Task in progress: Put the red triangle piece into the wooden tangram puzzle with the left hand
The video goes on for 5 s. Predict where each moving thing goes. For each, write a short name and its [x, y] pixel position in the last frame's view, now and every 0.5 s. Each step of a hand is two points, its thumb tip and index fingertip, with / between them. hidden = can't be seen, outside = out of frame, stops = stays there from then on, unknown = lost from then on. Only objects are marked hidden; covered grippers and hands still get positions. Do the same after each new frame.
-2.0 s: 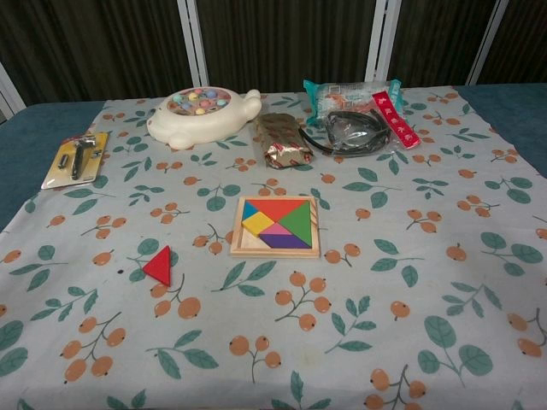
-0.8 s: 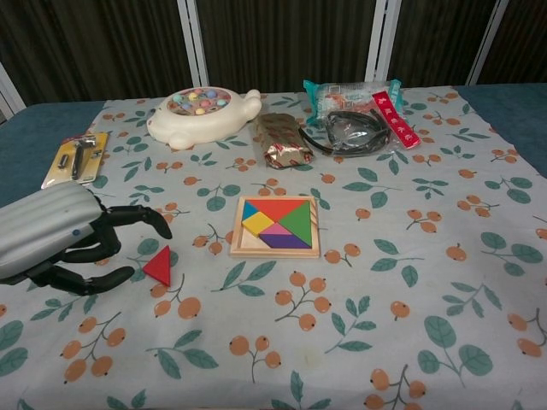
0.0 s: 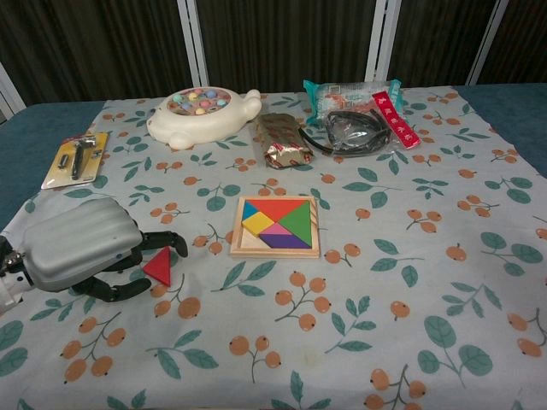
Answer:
red triangle piece: [159, 266] [159, 266] [158, 268] [156, 267] [170, 242] [204, 245] [229, 229] [249, 221] [261, 226] [262, 230] [260, 233]
left robot hand: [150, 282]/[185, 255] [150, 281]/[181, 262] [154, 280]/[171, 272] [153, 280]/[168, 269] [170, 257]/[183, 241] [206, 260]/[218, 244] [233, 243]/[243, 227] [254, 234]/[260, 218] [267, 240]/[273, 223] [269, 243]/[273, 226] [266, 246]/[271, 229]

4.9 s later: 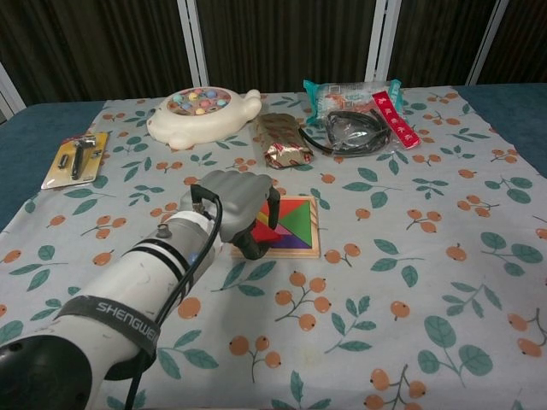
red triangle piece: [261, 232] [256, 237] [254, 239] [254, 239] [252, 238] [250, 238] [248, 239] [244, 241] stops
left robot hand: [268, 245]/[272, 228] [262, 249]/[267, 233] [259, 249]/[267, 228] [257, 248]/[269, 224] [253, 250]/[264, 230] [251, 252]/[260, 233] [248, 251]/[257, 234] [245, 253]/[254, 237] [250, 255]/[262, 233] [237, 250]/[249, 231] [232, 250]/[244, 231]

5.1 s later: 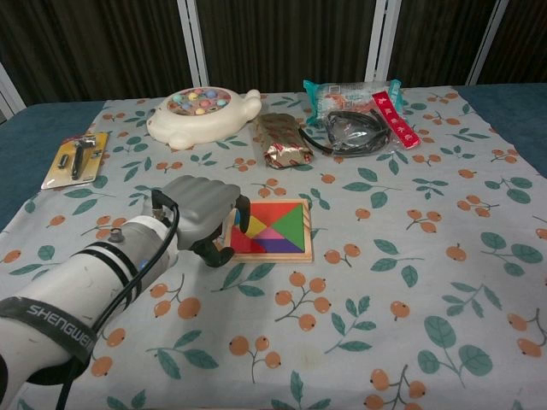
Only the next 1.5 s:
left robot hand: [232, 250]/[244, 231] [241, 251]/[253, 231] [199, 253]/[224, 204] [127, 265]/[170, 177]

